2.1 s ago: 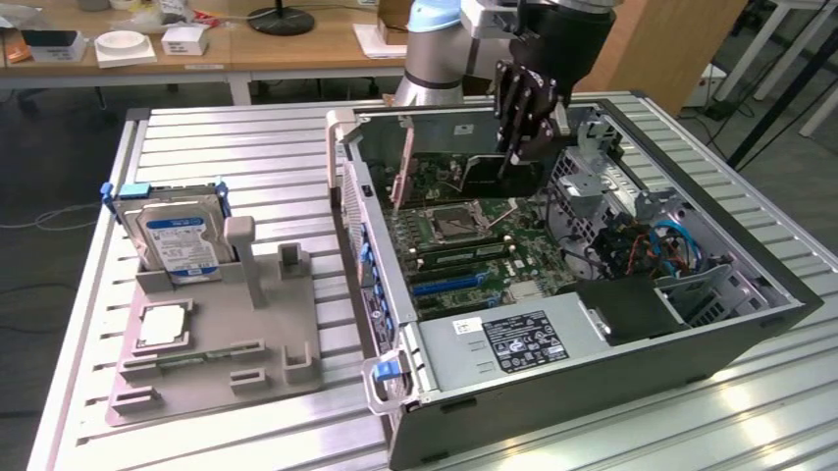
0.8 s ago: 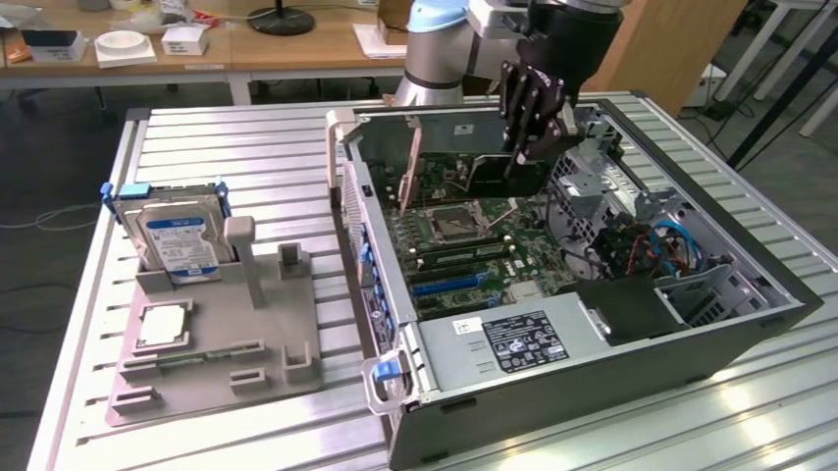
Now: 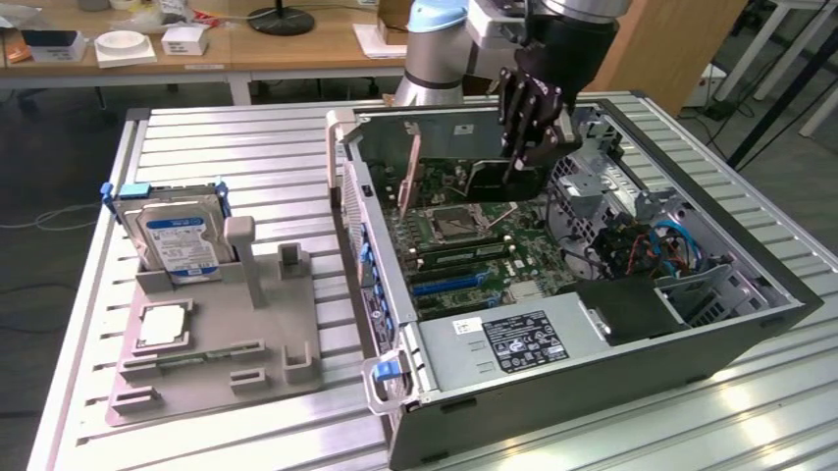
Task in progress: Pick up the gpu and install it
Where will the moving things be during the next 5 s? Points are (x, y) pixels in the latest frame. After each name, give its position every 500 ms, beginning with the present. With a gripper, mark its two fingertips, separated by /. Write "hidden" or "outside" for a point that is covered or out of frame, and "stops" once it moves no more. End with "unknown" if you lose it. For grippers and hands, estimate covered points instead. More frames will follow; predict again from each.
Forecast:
graphics card: (474, 182) (474, 184) (473, 186) (473, 189) (473, 191) (472, 192) (471, 198) (469, 203) (467, 209) stops
gripper: (504, 173)/(510, 183) (502, 181)/(508, 191) (502, 181)/(508, 191) (502, 181)/(508, 191) (502, 181)/(508, 191) (502, 182)/(508, 192) (500, 187)/(506, 197) (499, 193)/(504, 203) (497, 198)/(502, 208) stops

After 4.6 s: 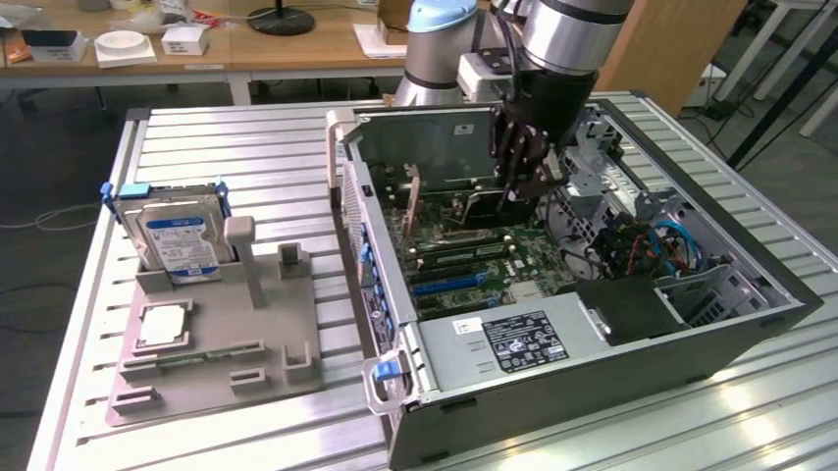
graphics card: (467, 212) (466, 215) (464, 219) (463, 224) (463, 232) (463, 239) (460, 245) (459, 249) (457, 253) (455, 258) (453, 259)
gripper: (498, 200)/(504, 210) (498, 202)/(504, 212) (492, 206)/(498, 216) (490, 211)/(496, 221) (493, 224)/(499, 234) (491, 229)/(496, 239) (487, 235)/(492, 245) (486, 239)/(491, 249) (485, 244)/(490, 255) (479, 247)/(484, 257) (475, 248)/(480, 258)

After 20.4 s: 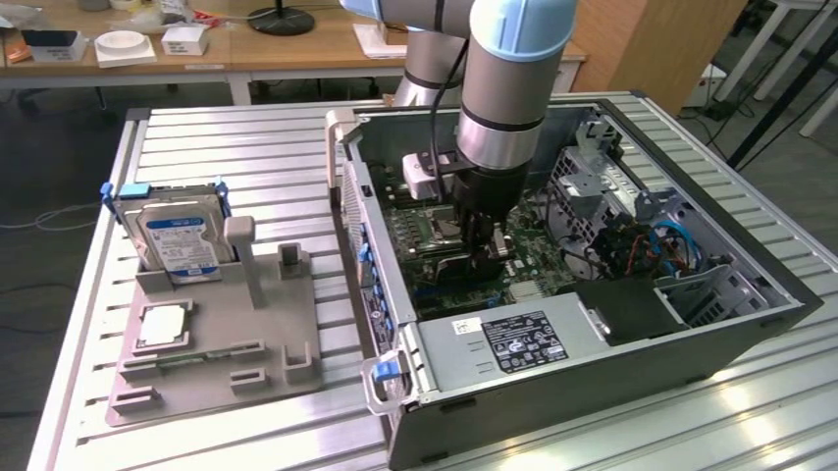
gripper: (466, 263)/(470, 273) (465, 263)/(470, 273) (464, 258)/(473, 278) (463, 254)/(474, 280) (465, 248)/(476, 273) (468, 238)/(479, 263) (469, 231)/(482, 256) (470, 231)/(482, 256) (472, 239)/(478, 250) stops

